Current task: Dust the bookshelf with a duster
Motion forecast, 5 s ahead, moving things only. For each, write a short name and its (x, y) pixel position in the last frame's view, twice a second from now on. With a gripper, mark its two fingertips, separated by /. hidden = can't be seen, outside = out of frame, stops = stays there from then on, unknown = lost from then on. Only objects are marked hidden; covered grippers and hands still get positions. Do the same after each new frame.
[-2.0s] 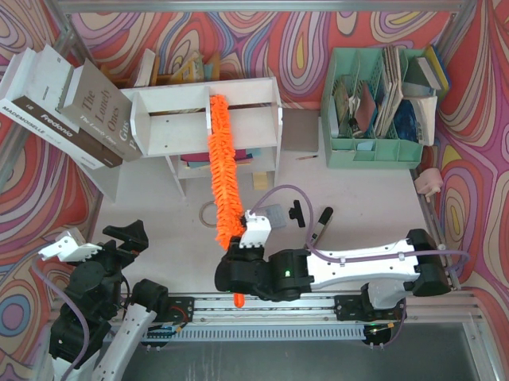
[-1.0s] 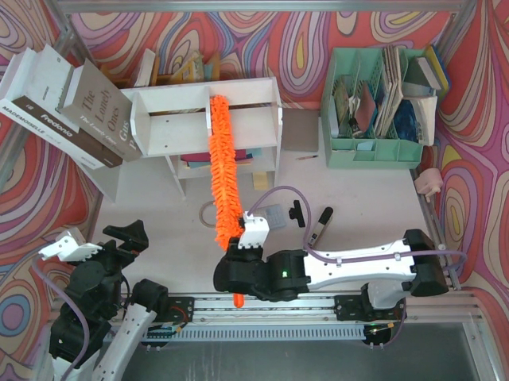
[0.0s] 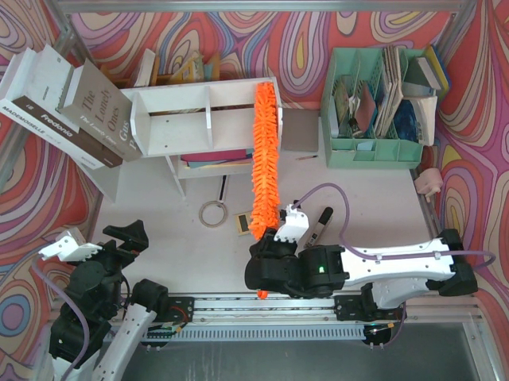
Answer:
orange fluffy duster: (265, 178) (264, 175) (258, 172) (238, 173) (241, 175) (226, 182) (249, 177) (233, 181) (245, 178) (241, 176) (230, 163)
robot's right gripper: (253, 248)/(261, 249) (255, 253)/(263, 254) (248, 244)/(256, 245) (227, 247)/(235, 246) (236, 248)/(243, 248) (223, 254)/(231, 253) (240, 248)/(248, 249) (230, 251)/(238, 251) (238, 249)/(246, 249) stops

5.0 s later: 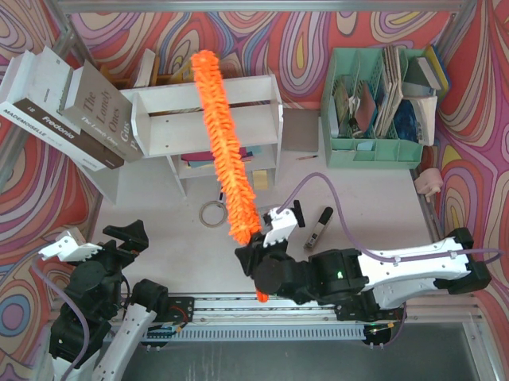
orange fluffy duster: (230, 162) (211, 198) (205, 219) (221, 217) (224, 210) (206, 198) (201, 192) (199, 187) (201, 187) (208, 188) (211, 190)
robot's right gripper: (238, 251)/(246, 248) (232, 280)/(240, 274) (260, 292)/(266, 285) (271, 286)/(278, 281) (259, 276)/(266, 272) (216, 266)/(223, 262) (208, 261)/(216, 257) (220, 251)/(228, 248) (217, 252)/(225, 249) (221, 253)/(228, 250) (227, 251)/(234, 249)

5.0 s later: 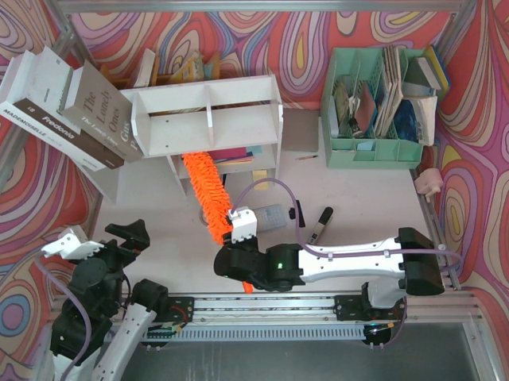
orange fluffy duster: (211, 190) (212, 189) (208, 190) (229, 189) (215, 191) (230, 190) (233, 190) (250, 189) (255, 188) (265, 187) (270, 182)
robot's right gripper: (227, 251)/(234, 248) (222, 251)/(229, 248) (233, 248)/(240, 246) (230, 250)/(238, 248) (229, 251)/(236, 248) (246, 246)/(254, 245) (238, 249)/(246, 247) (257, 247)/(265, 246) (247, 248)/(255, 247) (273, 244)/(281, 243) (276, 247)/(284, 247)

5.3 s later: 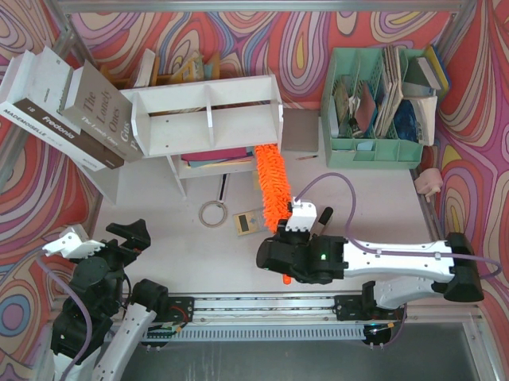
orange fluffy duster: (273, 179) (272, 179) (270, 179) (256, 180) (237, 184) (220, 183) (206, 186) (204, 192) (207, 198) (211, 207) (215, 216)
robot's right gripper: (276, 238)/(284, 238) (277, 245)/(285, 245) (272, 239)/(280, 239) (262, 241)/(270, 240) (248, 247)/(256, 245) (234, 242)/(241, 240) (225, 250)/(232, 247) (224, 257)/(231, 254) (225, 259)/(232, 256) (238, 269)/(245, 265) (242, 280)/(249, 275)

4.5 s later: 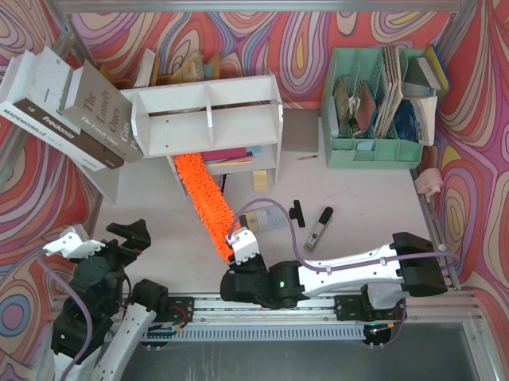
orange fluffy duster: (212, 207) (215, 217) (223, 239) (239, 239) (241, 229) (251, 223) (253, 222) (235, 225) (246, 224) (254, 224) (230, 228)
robot's right gripper: (238, 269)/(245, 265) (242, 280)/(249, 275) (256, 295)/(263, 290) (272, 297)/(279, 292) (278, 285)/(285, 282) (255, 287)/(261, 283) (272, 279)/(280, 276) (267, 280)/(274, 277) (253, 287)/(259, 282) (279, 277)/(286, 276) (256, 286)/(262, 282)

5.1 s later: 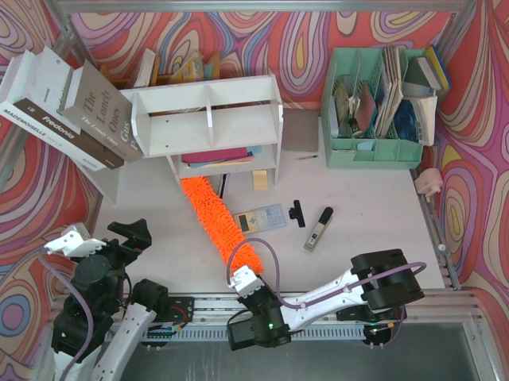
orange fluffy duster: (223, 229) (270, 219) (270, 204) (269, 197) (269, 198) (272, 207) (270, 211) (263, 207) (236, 215) (222, 214) (217, 213)
robot's right gripper: (254, 285)/(260, 281) (281, 276)/(288, 275) (285, 269)/(292, 268) (279, 265)/(286, 264) (278, 269)/(285, 268) (280, 267)/(287, 266) (287, 270)/(295, 269) (280, 269)/(287, 268) (257, 276)/(263, 273) (253, 278)/(259, 273) (250, 274)/(256, 269)

